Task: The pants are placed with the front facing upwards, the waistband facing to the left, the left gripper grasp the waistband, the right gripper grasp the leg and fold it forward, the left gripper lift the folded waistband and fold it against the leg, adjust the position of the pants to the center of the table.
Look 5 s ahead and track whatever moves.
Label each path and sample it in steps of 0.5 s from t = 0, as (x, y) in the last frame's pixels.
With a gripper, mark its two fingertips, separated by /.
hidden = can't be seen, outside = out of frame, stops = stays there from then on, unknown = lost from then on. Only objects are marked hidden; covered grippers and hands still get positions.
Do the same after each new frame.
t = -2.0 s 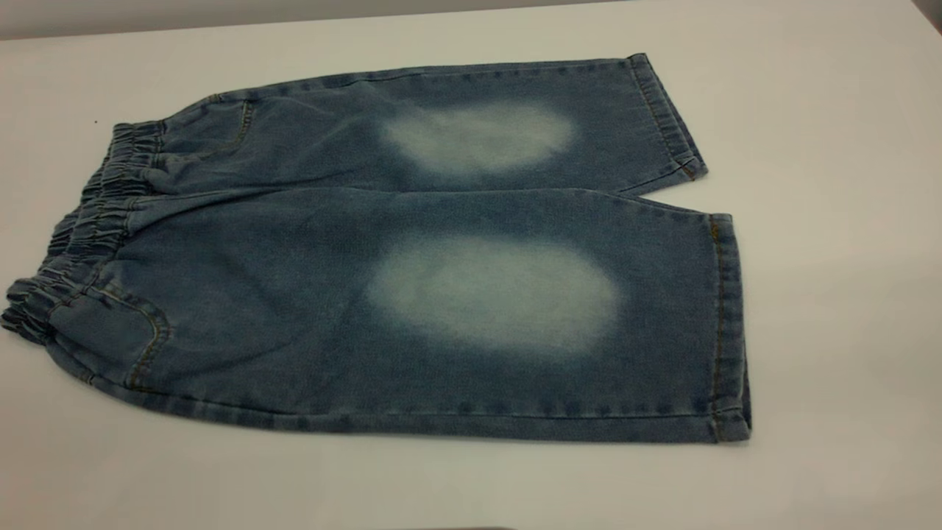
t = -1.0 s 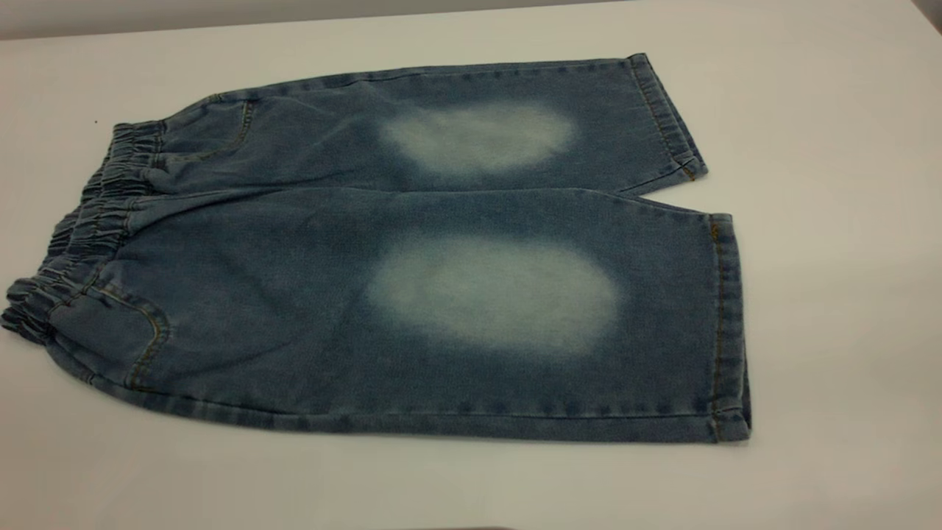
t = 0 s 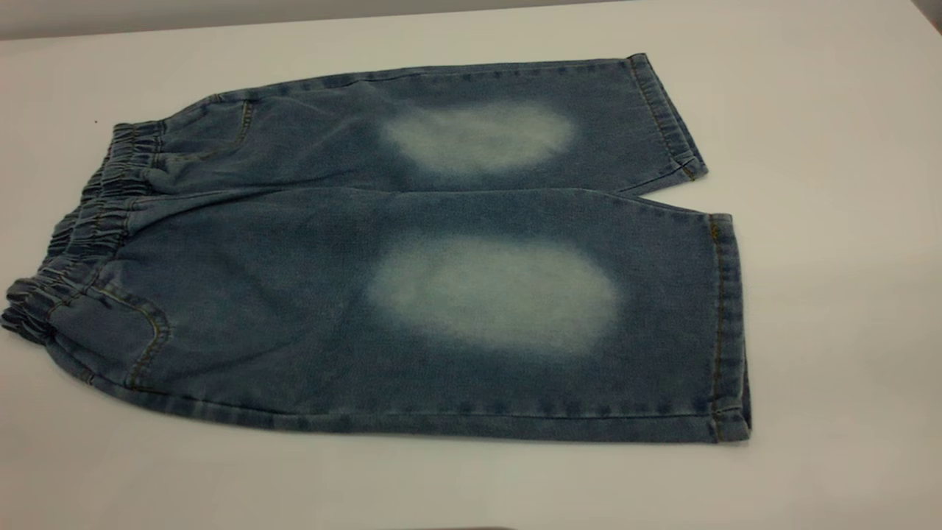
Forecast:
blue denim pants: (406, 253) (406, 253) (406, 253) (406, 253) (407, 253) (408, 254) (416, 256) (442, 253) (444, 252) (439, 244) (422, 229)
robot's left gripper: outside outside outside outside/(22, 222) outside/(73, 278) (31, 315)/(92, 290) (92, 272)/(104, 269) (175, 205)/(186, 204) (169, 186)/(181, 185) (169, 185)/(180, 184) (157, 164)/(169, 163)
robot's right gripper: outside outside (897, 149)/outside (822, 111)/(889, 149) (826, 102)/(895, 139) (826, 101)/(895, 139) (819, 263)/(891, 305) (756, 385)/(824, 432) (701, 426)/(758, 478) (671, 365)/(715, 406) (689, 379)/(690, 380)

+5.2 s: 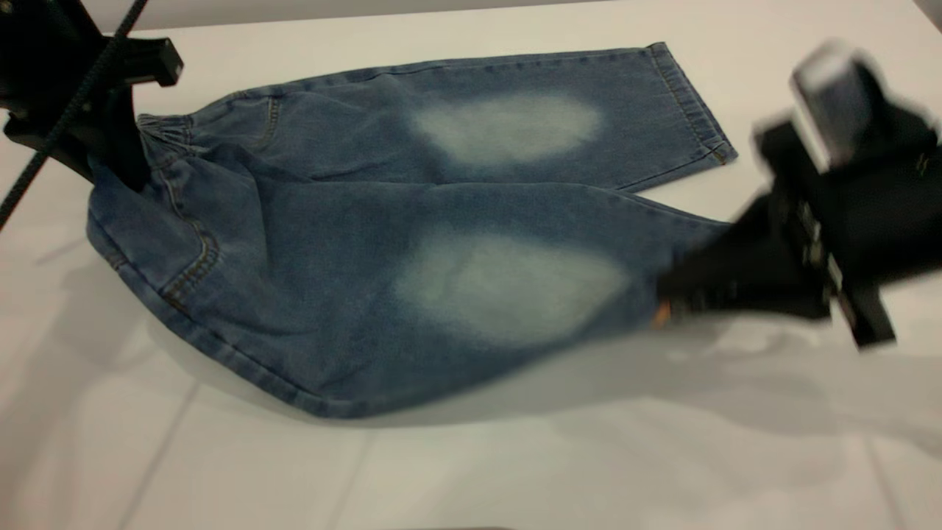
blue denim pants: (412, 221) (420, 166) (426, 131) (424, 121) (419, 117) stops
robot's left gripper: (145, 159)/(157, 158) (166, 87)/(178, 83) outside (188, 30)/(194, 20) (173, 74)/(178, 64) (178, 82)/(187, 69) (161, 80)/(195, 38) (133, 15)/outside (44, 88)/(101, 71) (58, 152)/(110, 122) (95, 150)/(140, 115)
robot's right gripper: (675, 285)/(677, 287) (659, 23)/(659, 26) outside (647, 29)/(648, 32) (650, 24)/(651, 27) (655, 26)/(657, 32) (640, 4)/(651, 42) outside/(622, 30) outside/(613, 40) stops

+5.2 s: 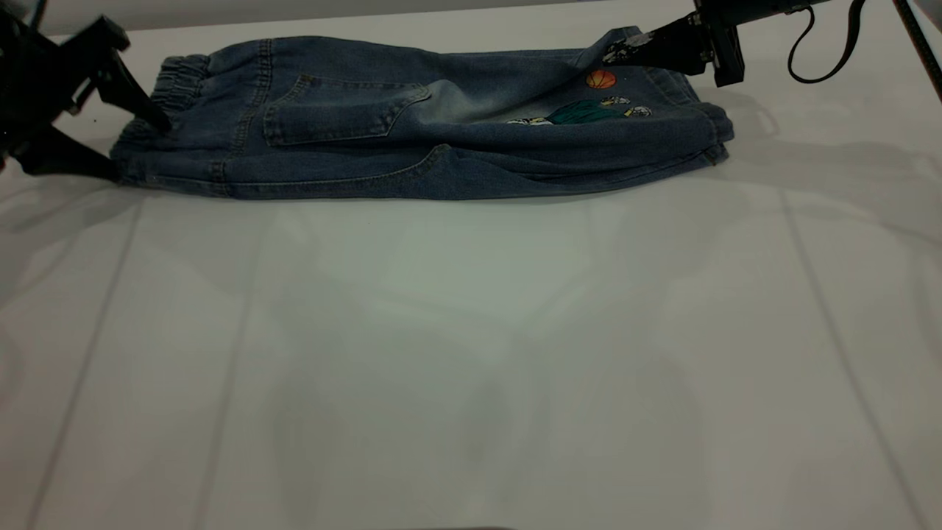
blue denim pants: (415, 119) (421, 118) (432, 116) (427, 113) (432, 112) (459, 108) (469, 113) (461, 123) (468, 148) (474, 168) (474, 165)
robot's left gripper: (101, 160)/(145, 125) (116, 175)/(155, 137) (138, 165)/(142, 161) (112, 79)/(117, 75) outside outside outside outside outside outside (556, 69)/(569, 67)
robot's right gripper: outside/(612, 44) outside/(612, 44) outside/(612, 44) outside (411, 36)/(446, 65) (391, 107)/(425, 133) (480, 69)/(513, 91) (432, 155)/(467, 170) outside outside outside

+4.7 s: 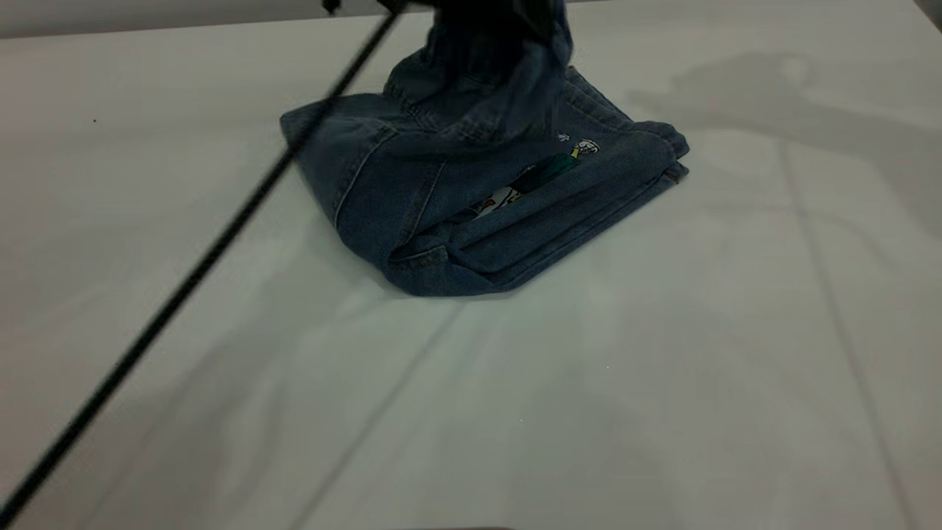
robot's left gripper: (548, 9)/(554, 8) (552, 46)/(589, 43) outside outside outside outside outside outside outside outside outside
robot's right gripper: outside outside outside (488, 8)/outside (528, 171)/(565, 149) (508, 187)/(554, 180) (498, 203)/(544, 216) (443, 138)/(490, 158) (426, 77)/(478, 78) (458, 201)/(505, 200) (447, 206)/(493, 220)

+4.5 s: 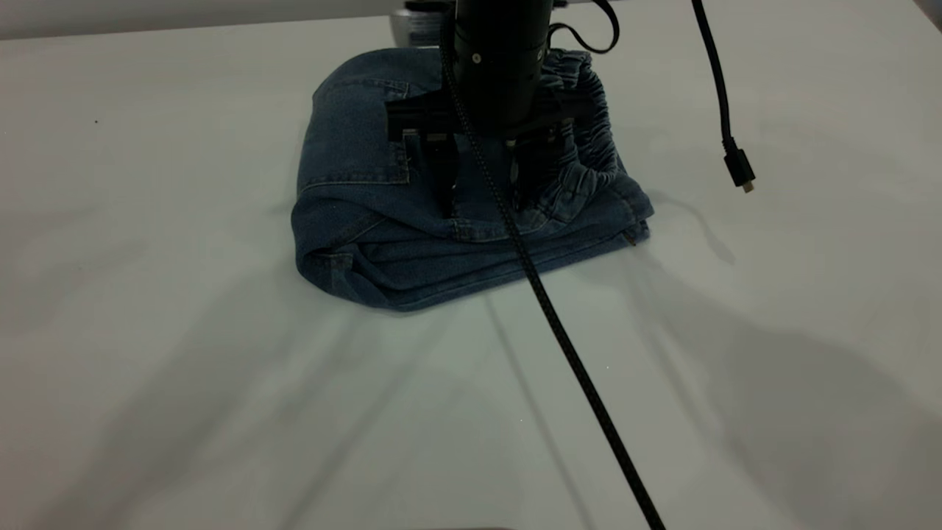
robot's right gripper: (458, 202)/(505, 201) (446, 206)/(492, 221) (460, 181)/(508, 192) outside outside outside outside outside outside outside outside

